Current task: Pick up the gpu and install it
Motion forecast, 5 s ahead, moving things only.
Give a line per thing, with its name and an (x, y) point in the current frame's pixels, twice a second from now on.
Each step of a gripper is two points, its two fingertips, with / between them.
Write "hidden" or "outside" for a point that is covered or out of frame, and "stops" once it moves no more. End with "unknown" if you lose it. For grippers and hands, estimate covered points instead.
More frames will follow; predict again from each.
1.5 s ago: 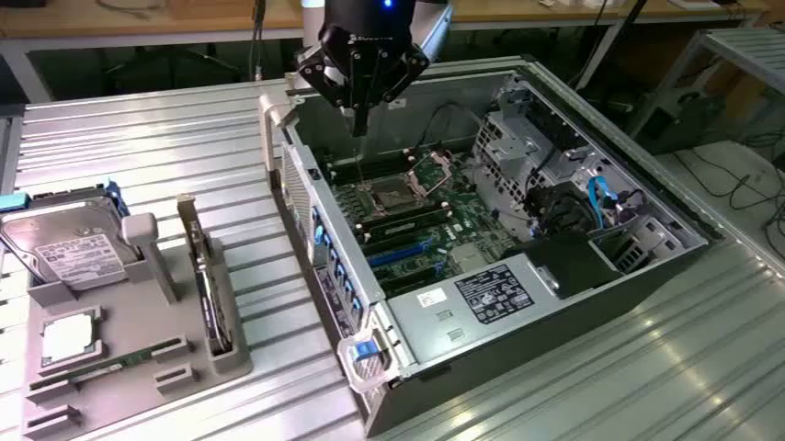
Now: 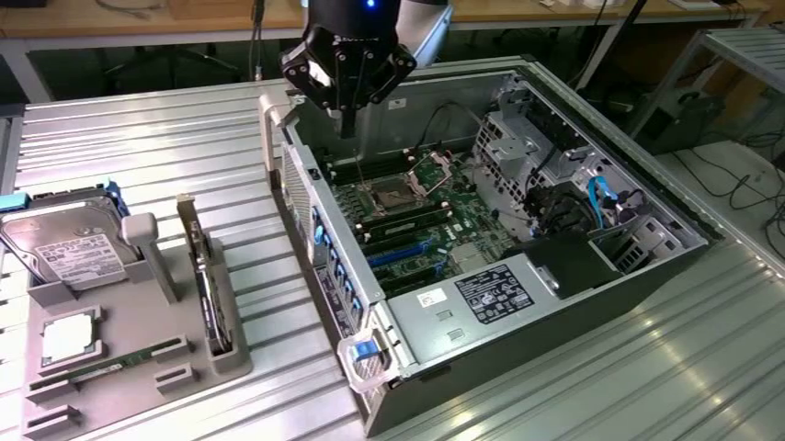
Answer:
gripper: (345, 133)/(345, 133) (342, 134)/(341, 134) (339, 134)/(338, 134) (335, 135)/(335, 135) (333, 135)/(332, 135) (330, 135)/(330, 135) (327, 136)/(327, 136) (324, 136)/(324, 136) (321, 137)/(321, 137) stops

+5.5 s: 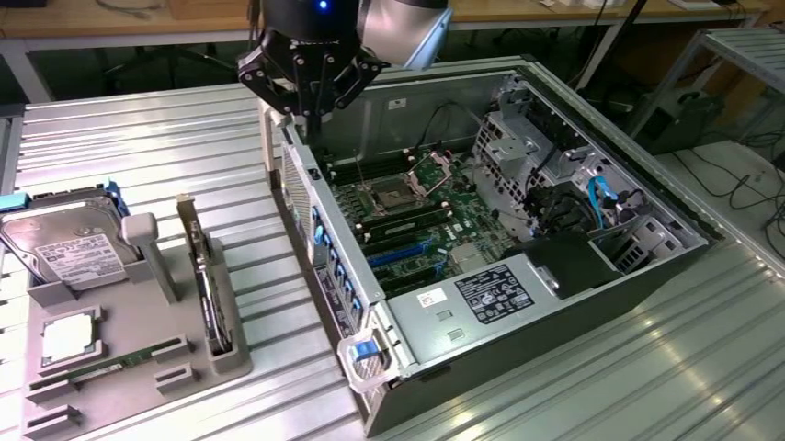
gripper: (312, 139)/(312, 139) (309, 140)/(308, 140) (306, 140)/(306, 140) (303, 141)/(302, 141) (300, 141)/(299, 142) (297, 142)/(297, 142) (294, 143)/(293, 143) (291, 143)/(290, 143) (288, 144)/(287, 144) stops

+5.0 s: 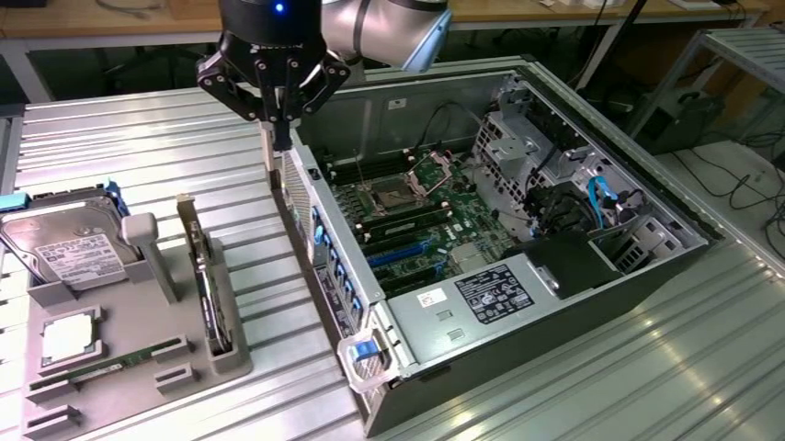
gripper: (282, 145)/(282, 145) (279, 146)/(278, 146) (275, 147)/(275, 147) (272, 148)/(271, 148) (268, 149)/(267, 149) (263, 150)/(262, 150) (258, 151)/(258, 151) (254, 152)/(253, 153) (249, 154)/(249, 154) (245, 155)/(244, 155) (240, 156)/(240, 156)

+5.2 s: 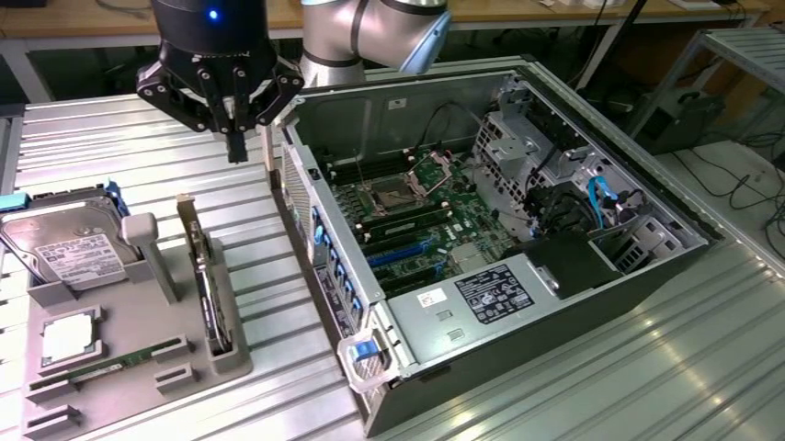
gripper: (239, 157)/(238, 157) (234, 160)/(234, 160) (229, 166)/(229, 167) (227, 172)/(227, 172) (224, 177)/(224, 177) (220, 182)/(219, 182) (217, 185)/(216, 185) (214, 190)/(213, 190) (209, 195)/(209, 195) (205, 198)/(204, 198) (196, 202)/(196, 202)

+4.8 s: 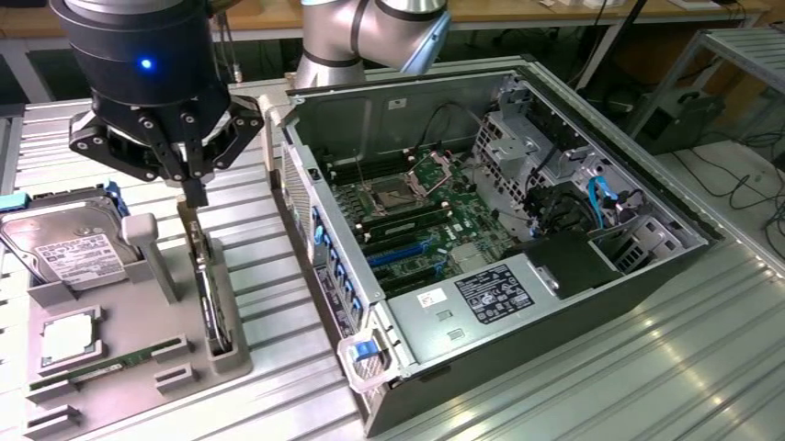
gripper: (199, 201)/(199, 201) (191, 204)/(190, 204) (184, 206)/(183, 206) (181, 206)/(181, 207) (181, 206)/(181, 207) (181, 206)/(181, 207) (189, 205)/(173, 208) (203, 201)/(157, 211) (214, 196)/(144, 211) stops

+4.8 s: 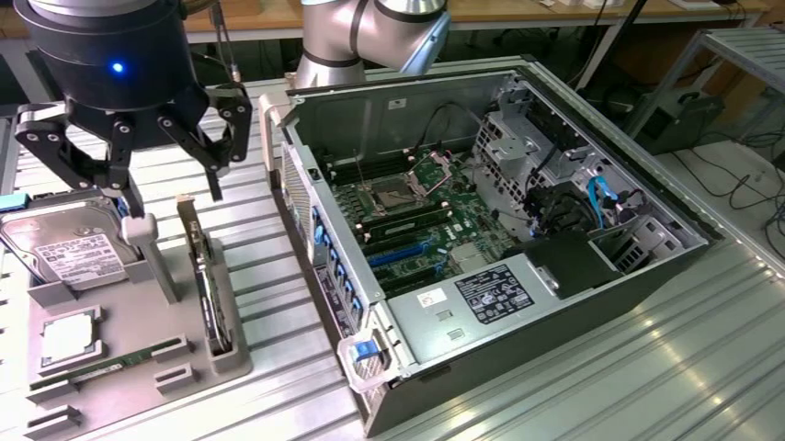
gripper: (213, 195)/(144, 210) (213, 194)/(144, 209) (213, 195)/(144, 210) (214, 197)/(145, 212) (214, 198)/(146, 214) (214, 200)/(147, 215) (215, 203)/(148, 218) (215, 204)/(149, 220) (215, 205)/(149, 220) (216, 207)/(151, 223) (218, 212)/(153, 228)

